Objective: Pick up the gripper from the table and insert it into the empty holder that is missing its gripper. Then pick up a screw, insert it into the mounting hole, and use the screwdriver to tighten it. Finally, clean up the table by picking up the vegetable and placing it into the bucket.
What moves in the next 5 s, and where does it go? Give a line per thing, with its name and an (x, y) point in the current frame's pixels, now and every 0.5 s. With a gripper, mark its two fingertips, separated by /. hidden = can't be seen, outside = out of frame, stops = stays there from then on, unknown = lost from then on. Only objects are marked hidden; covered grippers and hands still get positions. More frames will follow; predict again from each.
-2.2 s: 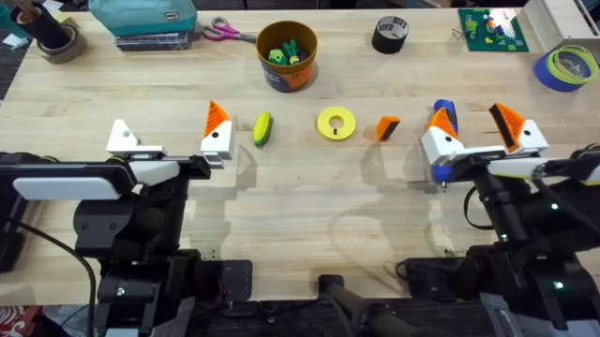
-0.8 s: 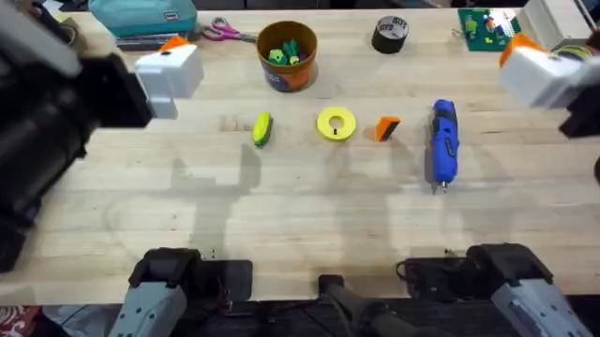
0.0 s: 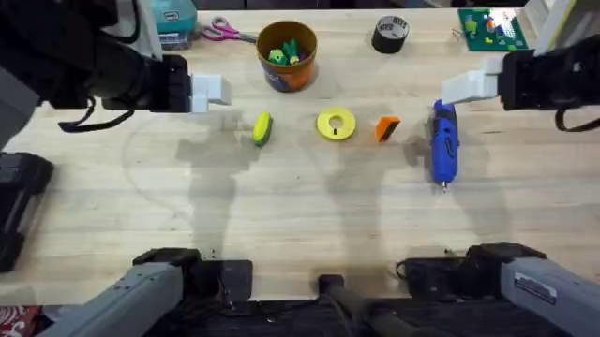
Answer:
yellow-green toy corn: (262, 129) (262, 129) (262, 129) (260, 129) (250, 128) stops
left gripper: (127, 94)/(221, 95) (169, 107)/(262, 119) (197, 110)/(273, 128) (224, 113)/(277, 135) (242, 118)/(259, 134) (238, 106)/(256, 123) (225, 59)/(248, 79) (212, 47)/(237, 66) (167, 49)/(273, 69) (170, 36)/(275, 63) (172, 24)/(278, 56)

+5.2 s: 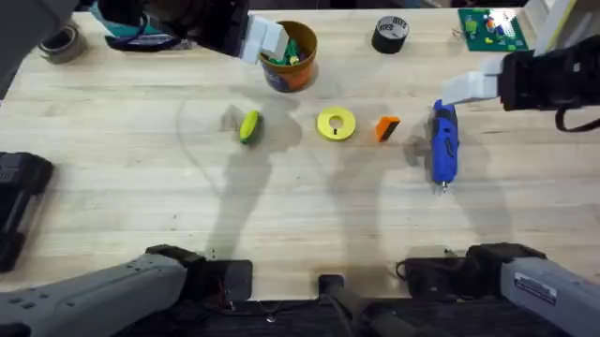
left gripper: (173, 19)/(278, 53) (127, 19)/(239, 33) (106, 27)/(226, 28) (125, 49)/(240, 56) (153, 82)/(256, 95) (184, 97)/(279, 128) (216, 114)/(296, 163) (248, 132)/(312, 199) (255, 136)/(315, 207) stops

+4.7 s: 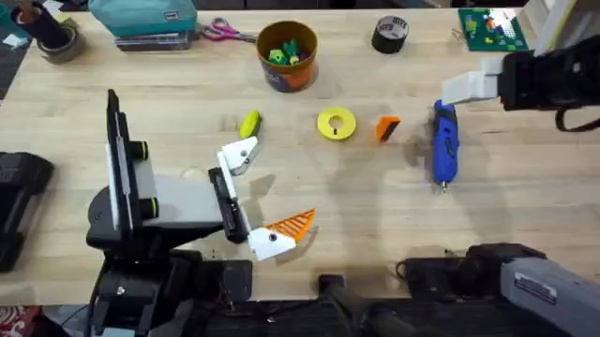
orange gripper finger piece: (386, 128) (386, 128) (386, 128) (386, 128) (386, 128) (386, 128) (386, 128) (385, 128) (385, 127) (388, 91) (342, 62)
right gripper: (448, 100)/(506, 99) (433, 104)/(491, 102) (412, 108)/(471, 107) (380, 113)/(440, 113) (376, 115)/(433, 115) (367, 124)/(416, 121) (364, 130)/(407, 127) (379, 127)/(391, 126) (381, 127)/(392, 126) (385, 90)/(394, 95) (340, 59)/(349, 68)

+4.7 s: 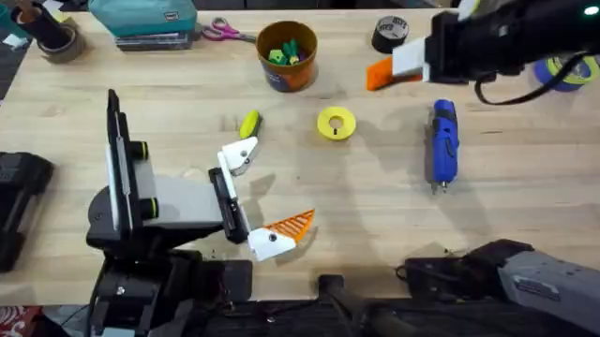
orange gripper finger piece: (383, 74) (315, 53) (321, 88) (323, 130) (318, 153) (296, 155) (284, 159) (282, 160) (281, 160) (281, 160) (277, 163)
right gripper: (379, 71)/(388, 80) (315, 51)/(323, 61) (323, 86)/(329, 95) (325, 128)/(331, 136) (320, 151)/(326, 159) (299, 151)/(305, 160) (288, 154)/(294, 163) (285, 155)/(292, 164) (285, 155)/(292, 163) (286, 155)/(293, 163) (281, 158)/(288, 167)

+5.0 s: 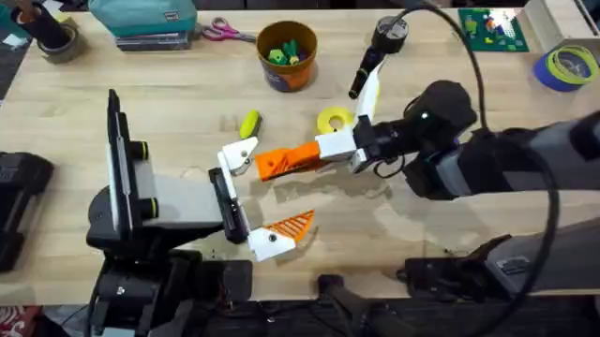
orange gripper finger piece: (277, 163) (274, 164) (273, 165) (272, 165) (272, 164) (272, 162) (269, 163) (265, 160) (259, 158) stops
right gripper: (281, 158)/(288, 167) (279, 160)/(285, 168) (278, 160)/(284, 168) (277, 160)/(283, 168) (277, 159)/(283, 168) (277, 157)/(283, 167) (274, 157)/(280, 167) (269, 155)/(276, 165) (260, 152)/(268, 163) stops

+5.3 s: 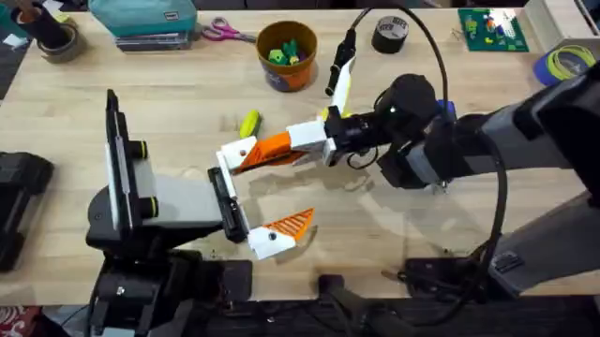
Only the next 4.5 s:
left gripper: (256, 137)/(314, 207) (292, 154)/(315, 210) stops
right gripper: (256, 151)/(264, 162) (255, 146)/(262, 169) (258, 140)/(266, 167) (276, 127)/(290, 154) (317, 122)/(342, 142) (358, 117)/(393, 130) (392, 115)/(436, 122) (382, 135)/(428, 136) (360, 159)/(406, 153) (352, 164)/(396, 154)

